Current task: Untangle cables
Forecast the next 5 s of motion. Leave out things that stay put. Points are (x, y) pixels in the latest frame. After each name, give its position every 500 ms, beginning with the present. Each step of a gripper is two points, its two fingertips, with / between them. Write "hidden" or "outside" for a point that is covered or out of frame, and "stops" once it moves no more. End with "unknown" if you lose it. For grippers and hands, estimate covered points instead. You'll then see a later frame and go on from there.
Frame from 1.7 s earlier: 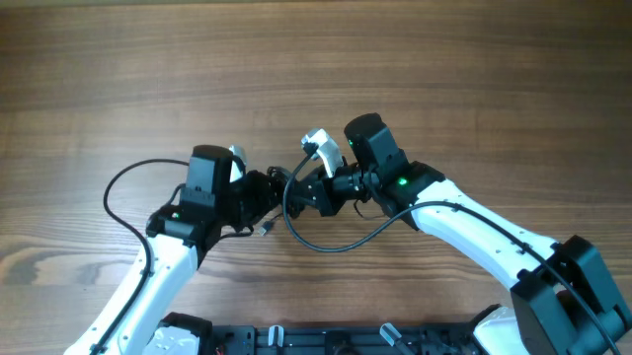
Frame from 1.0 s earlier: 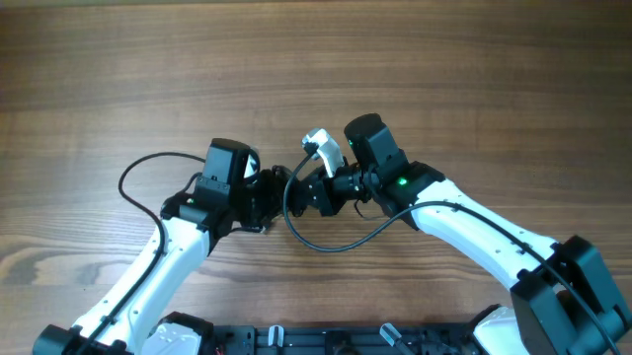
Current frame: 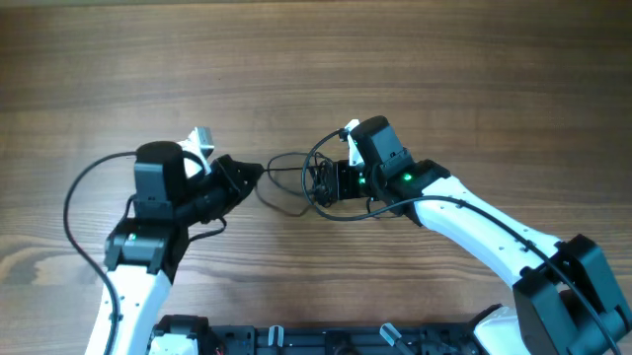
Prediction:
tangled black cables: (308, 181) (298, 185) (288, 189) (284, 189) (286, 184) (288, 185) (295, 188) stops
robot's left gripper: (258, 168)/(258, 168) (205, 186)/(218, 174) (272, 206)/(288, 200) (191, 220)/(214, 200) (230, 205)/(259, 183) (195, 230)/(230, 206) (210, 228)/(241, 196) (274, 187)/(288, 181) (192, 232)/(223, 195) (273, 177)/(296, 159) (293, 190)/(307, 178)
robot's right gripper: (330, 178)/(332, 177) (315, 179)/(317, 179) (300, 185)/(301, 184) (300, 187)/(301, 187) (301, 186)/(302, 185) (308, 179)/(309, 179) (316, 178)/(317, 177) (317, 178)/(319, 177) (318, 180)/(320, 180) (321, 177)/(322, 176) (318, 181)/(319, 181)

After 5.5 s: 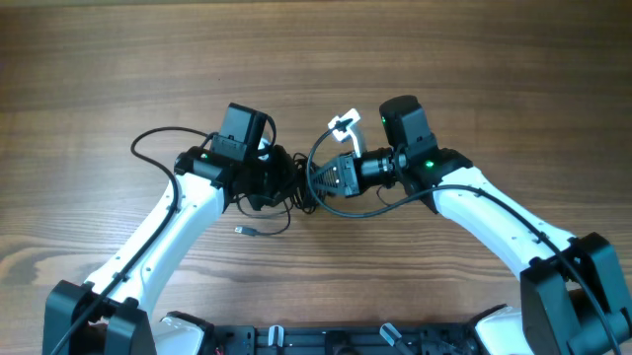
tangled black cables: (295, 191) (297, 188) (318, 181) (290, 177) (287, 182) (292, 181) (298, 181) (300, 183) (297, 188) (297, 186) (299, 179)
robot's left gripper: (296, 187)/(305, 179) (301, 179)/(301, 179) (254, 154)/(255, 153) (279, 175)/(284, 171) (285, 179)/(293, 175) (298, 179)/(298, 178) (266, 161)/(266, 161) (275, 176)/(280, 174) (278, 176)/(291, 172) (276, 167)/(293, 162) (237, 153)/(263, 149)
robot's right gripper: (308, 181)/(308, 181) (306, 179)/(307, 179) (344, 170)/(346, 170) (307, 172)/(307, 172) (304, 177)/(304, 176) (303, 176)/(304, 176) (335, 169)/(337, 169) (314, 175)/(314, 175) (309, 182)/(309, 182) (306, 189)/(306, 189) (312, 177)/(313, 177)

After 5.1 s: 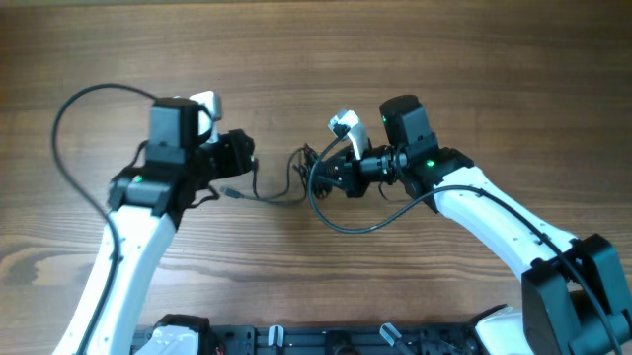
tangled black cables: (299, 177) (286, 186) (287, 195) (301, 194) (292, 161) (284, 167) (286, 163) (287, 163) (295, 171) (316, 174) (340, 175)
robot's left gripper: (224, 149)/(251, 144) (249, 156)/(275, 168) (259, 158)/(282, 174) (285, 162)/(302, 178) (237, 130)/(263, 131) (249, 143)/(249, 143) (252, 169)/(269, 166) (273, 176)/(290, 161) (294, 176)/(295, 176) (306, 190)/(306, 190) (263, 209)/(263, 209)
robot's right gripper: (312, 173)/(312, 173) (304, 193)/(303, 192) (306, 202)/(306, 201) (308, 206)/(308, 205) (306, 181)/(306, 180) (300, 173)/(300, 173) (301, 162)/(301, 161) (298, 166)/(298, 166) (299, 167)/(299, 167) (340, 162)/(341, 162) (371, 140)/(371, 140)

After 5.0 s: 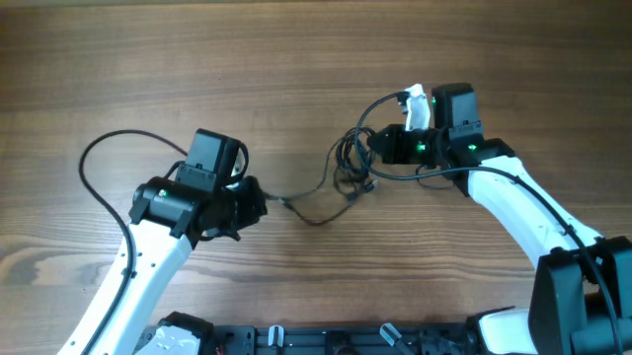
tangled black cables: (342, 175) (334, 179) (326, 183) (321, 185) (319, 186) (315, 185) (314, 181) (316, 174) (304, 166) (302, 160) (311, 163)
robot's left gripper: (259, 209)/(259, 209) (229, 204)/(229, 204) (220, 189)/(233, 181) (270, 195)/(284, 186) (279, 192)/(298, 183) (291, 187)/(312, 180) (314, 188)/(314, 188) (305, 170)/(305, 170) (286, 164)/(287, 164) (286, 158)/(286, 158) (286, 153)/(286, 153)
robot's right gripper: (369, 141)/(370, 141) (349, 154)/(349, 154) (347, 153)/(348, 153) (333, 161)/(333, 161) (332, 161)/(332, 161) (329, 165)/(329, 164) (330, 155)/(331, 154) (328, 162)/(347, 153) (365, 157)/(401, 178) (316, 162)/(335, 162) (319, 160)/(320, 160)

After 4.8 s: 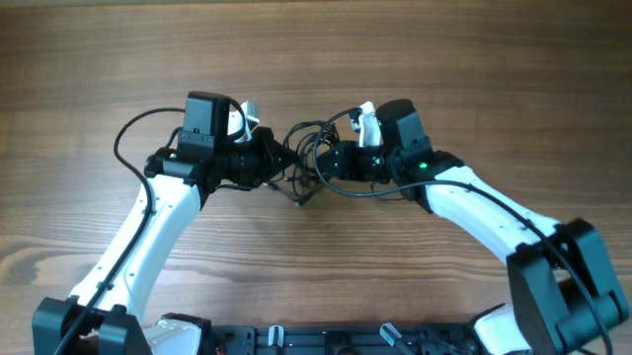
tangled black cables: (307, 160) (317, 167) (306, 178) (297, 173) (296, 173) (289, 170) (253, 154) (271, 160) (275, 165) (282, 177) (298, 170)
robot's left gripper: (296, 157)/(296, 157) (215, 113)/(215, 113) (227, 132)/(228, 115) (271, 161)/(286, 149) (288, 169)/(290, 168) (275, 164)/(275, 164) (255, 150)/(255, 150) (271, 156)/(271, 156) (280, 156)/(280, 156) (293, 164)/(293, 164) (283, 177)/(283, 177)
robot's right gripper: (320, 161)/(323, 161) (349, 169)/(350, 169) (330, 172)/(336, 169) (313, 166)/(313, 165) (310, 171)/(311, 170) (307, 176)/(311, 173) (315, 164)/(322, 160) (292, 169)/(304, 158) (302, 161)/(316, 156) (292, 159)/(302, 155) (317, 147)/(318, 147)

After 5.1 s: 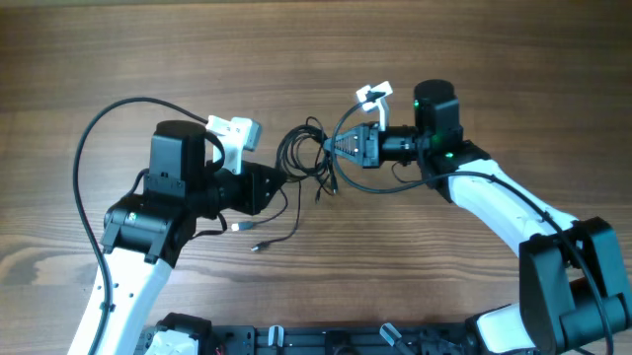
tangled black cables: (301, 168) (302, 178) (298, 180) (277, 165) (284, 168) (287, 170) (298, 169) (324, 164) (333, 162) (319, 166) (305, 170)
robot's left gripper: (272, 173)/(284, 176) (257, 153)/(294, 171) (288, 173)/(288, 173) (273, 152)/(273, 152) (290, 158)/(290, 158) (295, 162)/(295, 162) (287, 167)/(287, 167) (317, 188)/(317, 188) (309, 184)/(309, 184) (301, 171)/(301, 171) (289, 164)/(289, 164)
robot's right gripper: (325, 145)/(325, 145) (323, 161)/(323, 161) (324, 165)/(323, 162) (325, 157)/(327, 145) (293, 159)/(302, 150) (295, 145)/(295, 145) (333, 133)/(333, 133) (347, 94)/(347, 94) (357, 116)/(378, 129) (344, 163)/(356, 156) (326, 184)/(331, 173)

